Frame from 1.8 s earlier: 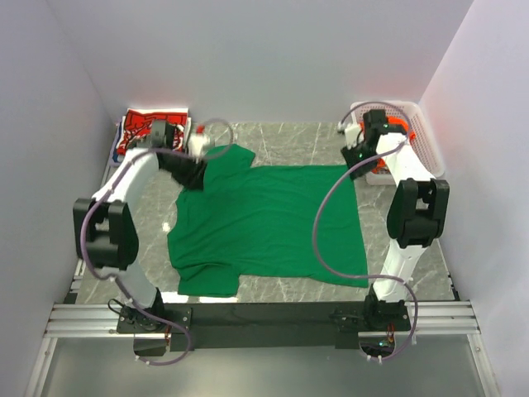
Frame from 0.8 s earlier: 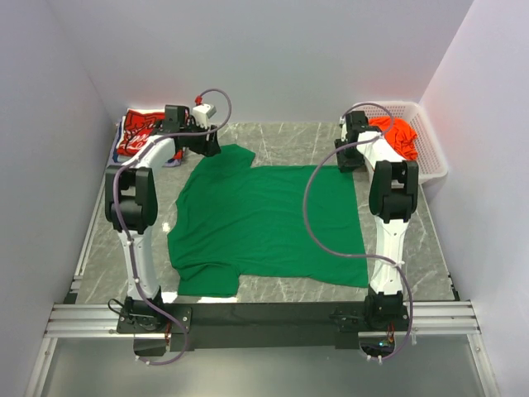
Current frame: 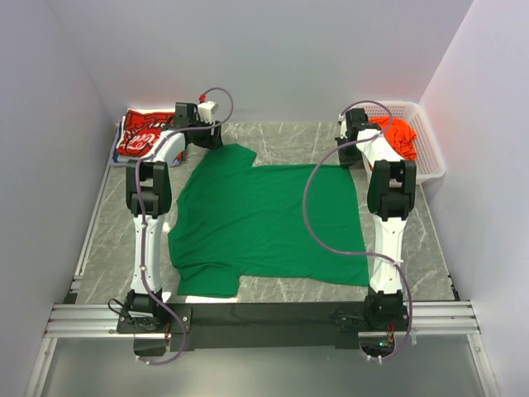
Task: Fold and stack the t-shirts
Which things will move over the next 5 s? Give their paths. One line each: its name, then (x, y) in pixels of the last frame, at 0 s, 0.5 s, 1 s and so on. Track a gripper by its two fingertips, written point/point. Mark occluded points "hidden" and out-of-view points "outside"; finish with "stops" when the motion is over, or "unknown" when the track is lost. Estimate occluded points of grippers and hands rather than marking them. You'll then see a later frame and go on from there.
green t-shirt: (263, 222) (263, 221) (260, 216) (258, 210) (258, 218) (258, 226) (258, 230) stops
robot's left gripper: (210, 142)/(223, 146) (221, 149)/(222, 149) (211, 135)/(211, 135) (205, 126)/(205, 126) (199, 141)/(199, 141) (195, 163)/(195, 163) (195, 197)/(195, 197) (192, 209)/(197, 214) (194, 187)/(204, 195) (205, 210)/(205, 210) (200, 226)/(203, 235)
robot's right gripper: (344, 168)/(344, 168) (343, 168)/(343, 168) (343, 162)/(343, 162) (344, 156)/(344, 156) (345, 159)/(345, 159) (345, 177)/(345, 177) (344, 193)/(344, 193) (340, 203)/(346, 200) (338, 191)/(343, 188) stops

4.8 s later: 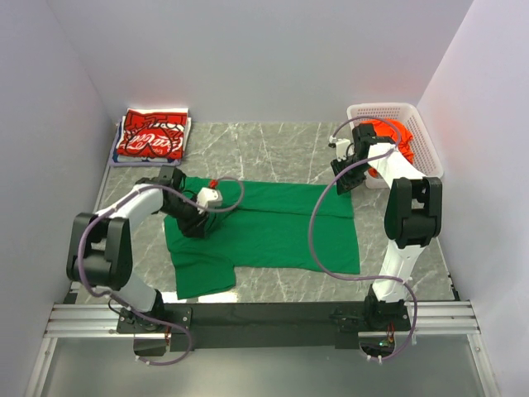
green t-shirt: (258, 231) (258, 231) (258, 231) (258, 231) (258, 231) (258, 229) (255, 219) (254, 212) stops
robot's left gripper: (202, 228)/(204, 236) (209, 200)/(215, 210) (218, 202)/(220, 205) (228, 225)/(230, 232) (205, 193)/(210, 197) (189, 190)/(194, 191) (184, 185)/(191, 185) (184, 177)/(195, 179) (181, 197)/(188, 205) (179, 225)/(186, 234) (185, 239)/(189, 250)
robot's right gripper: (338, 194)/(343, 192) (338, 194)/(342, 193) (338, 194)/(342, 193) (339, 194)/(342, 193) (336, 195)/(338, 195) (336, 197)/(336, 197) (333, 182)/(333, 182) (326, 179)/(337, 172) (340, 210)/(347, 202) (347, 240)/(353, 231) (350, 235)/(350, 235)

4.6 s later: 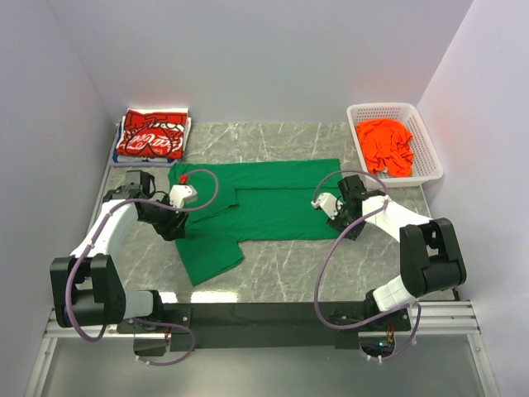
green t-shirt: (254, 211) (254, 211) (253, 212) (252, 216) (253, 207) (254, 201) (254, 198) stops
robot's left gripper: (179, 225)/(185, 236) (185, 239)/(190, 251) (184, 252)/(184, 252) (179, 246)/(179, 246) (183, 218)/(183, 218) (183, 207)/(183, 207) (181, 200)/(181, 200) (180, 197)/(183, 200) (181, 208)/(187, 216) (195, 225)/(201, 234) (198, 225)/(198, 225)
robot's right gripper: (348, 238)/(352, 232) (350, 235)/(350, 235) (351, 236)/(351, 236) (354, 233)/(354, 233) (350, 207)/(350, 207) (344, 194)/(344, 194) (343, 192)/(343, 192) (339, 193)/(346, 183) (335, 184)/(342, 177) (333, 205)/(337, 202) (333, 206)/(338, 203)

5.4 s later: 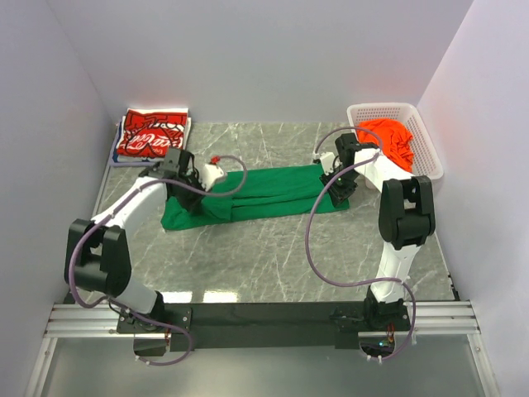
green t-shirt: (254, 196) (254, 195) (254, 195) (254, 195) (255, 202) (260, 217) stops
robot's left gripper: (199, 205)/(199, 205) (199, 171)/(199, 171) (199, 172)/(202, 175) (176, 178)/(183, 182) (181, 219)/(187, 222) (173, 239)/(179, 243) (171, 222)/(179, 227) (179, 176)/(189, 179) (192, 184)/(199, 186) (197, 188)/(197, 188) (199, 201)/(199, 201)
robot's right gripper: (334, 206)/(338, 203) (334, 206)/(339, 202) (333, 201)/(338, 197) (332, 202)/(337, 199) (334, 205)/(338, 202) (346, 229)/(350, 225) (341, 215)/(349, 208) (306, 182)/(312, 177) (307, 190)/(314, 186) (310, 192)/(316, 188) (311, 194)/(317, 190)

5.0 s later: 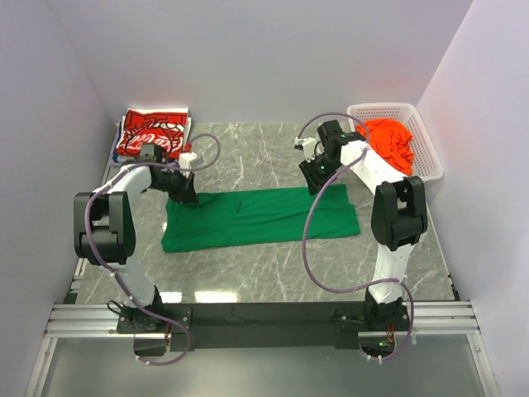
green t-shirt: (260, 218) (260, 218) (260, 218) (262, 220) (264, 224) (266, 229) (267, 222) (267, 214) (265, 211) (260, 204) (255, 197)
robot's left gripper: (199, 201)/(199, 201) (200, 222)/(203, 227) (213, 199)/(215, 202) (223, 200)/(227, 203) (204, 194)/(208, 197) (199, 222)/(199, 222) (219, 163)/(219, 163) (214, 154)/(215, 154) (225, 173)/(226, 174) (233, 172)/(233, 172) (228, 157)/(233, 158)
robot's right gripper: (311, 194)/(317, 190) (312, 195)/(318, 190) (313, 196)/(318, 192) (315, 199)/(321, 196) (322, 213)/(327, 210) (331, 233)/(336, 229) (337, 225)/(342, 222) (319, 244)/(324, 241) (295, 277)/(298, 272) (284, 271)/(288, 265) (285, 245)/(290, 240)

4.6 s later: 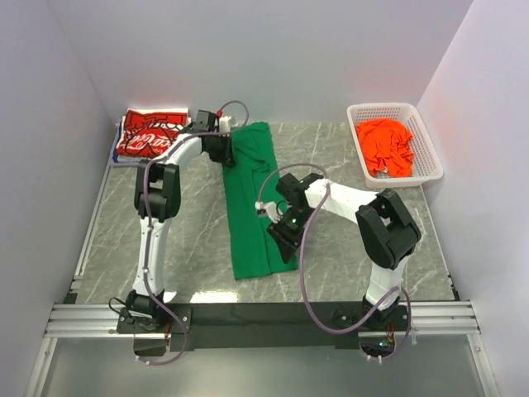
green t-shirt: (259, 201) (254, 195) (254, 195) (254, 195) (254, 195) (254, 195) (254, 195) (251, 201) (250, 197) (249, 191) (249, 185)
robot's left gripper: (234, 164)/(234, 164) (221, 159)/(229, 161) (199, 182)/(207, 197) (222, 259)/(221, 276) (228, 258)/(227, 273) (230, 259)/(229, 270) (232, 264)/(231, 269) (230, 275)/(230, 275) (226, 265)/(226, 265) (223, 222)/(223, 222) (222, 192)/(222, 192)
robot's right gripper: (284, 262)/(289, 257) (286, 240)/(292, 232) (296, 247)/(298, 229) (296, 270)/(291, 255) (288, 265)/(285, 258) (286, 262)/(286, 262) (284, 259)/(284, 259) (285, 265)/(285, 265) (287, 254)/(287, 254) (282, 218)/(282, 218) (274, 188)/(274, 188)

